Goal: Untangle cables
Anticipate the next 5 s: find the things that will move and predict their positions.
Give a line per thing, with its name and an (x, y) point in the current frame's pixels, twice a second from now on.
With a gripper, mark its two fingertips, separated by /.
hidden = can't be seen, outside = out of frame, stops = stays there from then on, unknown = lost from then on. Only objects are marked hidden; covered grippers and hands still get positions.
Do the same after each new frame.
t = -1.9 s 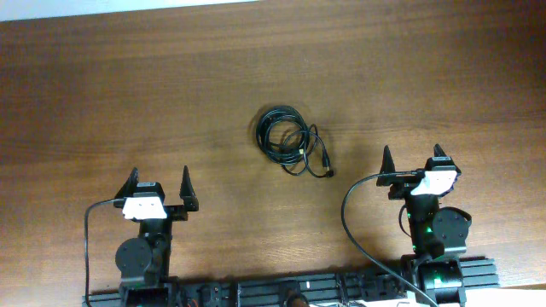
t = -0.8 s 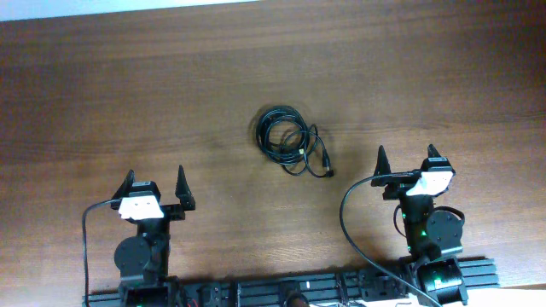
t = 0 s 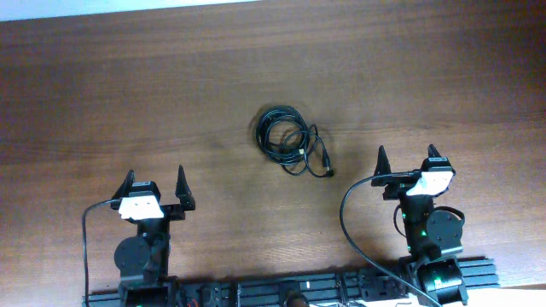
left gripper: (131, 170)/(181, 165) (131, 170)/(181, 165) (131, 170)/(181, 165) (130, 168)/(180, 164) (130, 159)/(184, 162) (120, 133)/(179, 138) (126, 130)/(183, 142) (134, 133)/(189, 145) (144, 128)/(197, 137) (151, 126)/(203, 134) (153, 124)/(204, 133)
right gripper: (381, 145)/(431, 144) (381, 145)/(431, 144) (381, 145)/(431, 144) (385, 144)/(435, 144) (392, 138)/(446, 135) (407, 127)/(472, 121) (406, 126)/(472, 109) (393, 119)/(454, 101) (348, 117)/(389, 97) (317, 120)/(349, 106) (308, 125)/(336, 118)

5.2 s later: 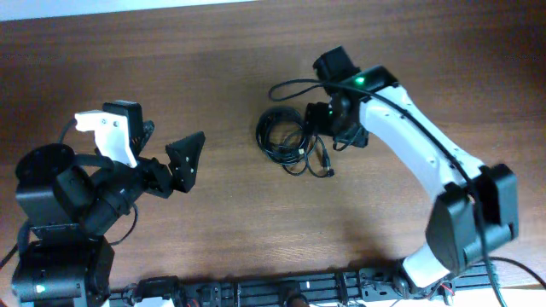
thin black cable with silver plug: (305, 151) (305, 151) (305, 150) (305, 150) (305, 150) (301, 132) (297, 108) (294, 94) (291, 91) (279, 80) (292, 86)
thick black cable with large plugs: (282, 135) (282, 135) (282, 135) (282, 135) (282, 135) (278, 125) (273, 115) (272, 113) (274, 116) stops
thin black coiled cable: (284, 138) (284, 138) (284, 138) (284, 138) (284, 138) (280, 127) (276, 118) (274, 116) (276, 118) stops
left gripper: (153, 123)/(204, 132) (153, 122)/(204, 131) (153, 121)/(203, 131) (154, 122)/(204, 132) (154, 123)/(204, 132) (156, 127)/(205, 135) (183, 126)/(221, 135) (218, 121)/(244, 133) (230, 114)/(259, 134) (267, 106)/(277, 130) (271, 116)/(275, 123)
right gripper: (307, 126)/(334, 122) (296, 124)/(326, 121) (286, 122)/(317, 120) (276, 136)/(305, 134) (288, 139)/(302, 138) (301, 110)/(307, 109) (308, 60)/(312, 59) (310, 19)/(314, 16) (313, 9)/(316, 5) (296, 3)/(299, 1) (332, 12)/(336, 9)

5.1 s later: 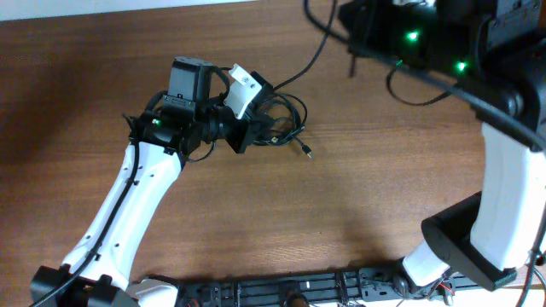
thin black cable with silver plug: (294, 87) (252, 83) (209, 79) (166, 75) (183, 74) (195, 65) (200, 64) (210, 62) (245, 51) (315, 38) (395, 37)
thick black cable with large plugs: (276, 119) (273, 122) (270, 125) (266, 128) (266, 128) (266, 128) (266, 128) (266, 128) (266, 128) (271, 126) (282, 122)
thin black coiled cable: (279, 120) (274, 122) (269, 124) (264, 126) (264, 126) (264, 126) (264, 126) (264, 126) (264, 126) (269, 125) (281, 121)
left gripper: (272, 118)/(275, 122) (247, 81)/(250, 85) (222, 44)/(225, 47) (196, 7)/(200, 10) (198, 10)/(200, 17) (203, 10)/(206, 19) (214, 10)/(217, 19) (222, 7)/(226, 15) (217, 1)/(222, 7) (214, 6)/(219, 11) (224, 21)/(227, 27)
right gripper: (340, 14)/(343, 10) (326, 26)/(338, 10) (313, 38)/(333, 10) (300, 49)/(328, 10) (275, 67)/(284, 17) (250, 69)/(251, 17) (232, 56)/(232, 27) (228, 42)/(229, 35) (266, 25)/(267, 19) (312, 7)/(314, 2) outside

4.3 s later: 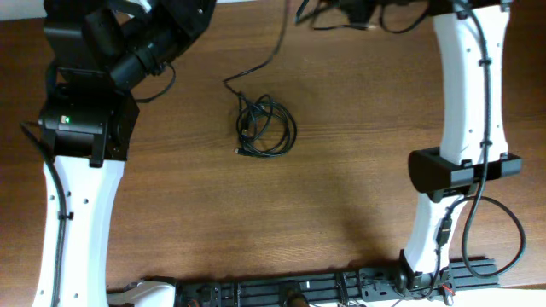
thin black cable with silver plug: (283, 38) (363, 37) (443, 36) (506, 58) (534, 112) (528, 156) (531, 171) stops
thick black cable with large plugs: (266, 128) (277, 124) (288, 119) (295, 117) stops
thin black coiled cable: (264, 126) (276, 122) (288, 118) (295, 116) stops
left gripper: (211, 0)/(215, 5) (220, 15)/(224, 21) (229, 30)/(233, 36) (235, 41)/(238, 47) (235, 45)/(238, 51) (235, 46)/(238, 52) (233, 51)/(235, 58) (219, 74)/(222, 81) (204, 92)/(207, 98) (188, 105)/(190, 112) (192, 106)/(194, 113)
right gripper: (312, 7)/(314, 2) outside outside outside outside outside outside (332, 71)/(350, 56) (323, 85)/(340, 74) (309, 109)/(324, 102) (313, 113)/(327, 109)

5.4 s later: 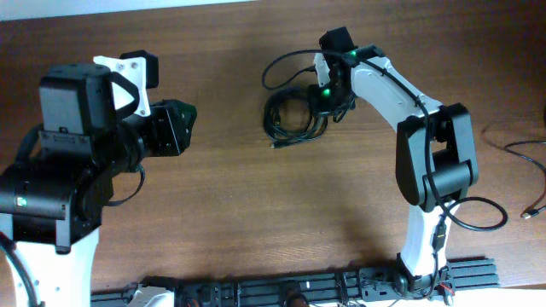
thick black cable with large plugs: (295, 117) (290, 95) (285, 73) (280, 51) (275, 90) (278, 76) (281, 80) (276, 74) (279, 69) (263, 59) (288, 87)
thin black coiled cable: (295, 116) (290, 99) (285, 83) (280, 67) (270, 125) (277, 105) (281, 108) (272, 104) (253, 103) (208, 87) (201, 75)
left gripper: (195, 107)/(196, 113) (192, 104)/(198, 111) (189, 101)/(200, 108) (186, 98)/(202, 105) (213, 85)/(241, 104) (246, 80)/(267, 100) (258, 83)/(274, 98) (261, 92)/(264, 97) (236, 94)/(238, 99) (186, 82)/(189, 87) (182, 70)/(184, 75)

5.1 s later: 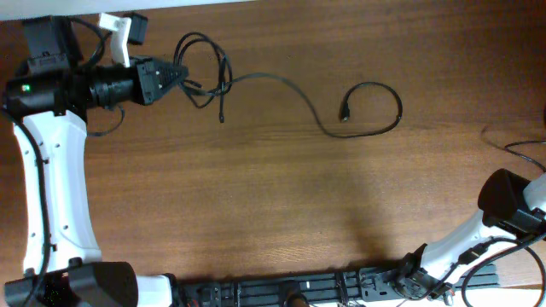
thick black cable with large plugs: (299, 98) (306, 77) (307, 70) (304, 68) (294, 68) (286, 67) (297, 72) (375, 66) (492, 78) (498, 108) (505, 126)
thin black coiled cable: (205, 73) (232, 42) (234, 38) (234, 46) (236, 44) (252, 89) (275, 148) stops
left gripper: (187, 68)/(189, 73) (210, 38)/(211, 43) (212, 29)/(212, 35) (211, 31)/(212, 37) (207, 44)/(209, 50) (200, 55)/(202, 61) (189, 62)/(191, 68) (190, 67)/(192, 72) (190, 71)/(193, 77) stops
right gripper: outside (343, 26)/(352, 12) (302, 66)/(325, 43) (294, 64)/(309, 40) (288, 24)/(291, 19) (344, 3)/(347, 0) (355, 4)/(358, 0) outside outside outside outside

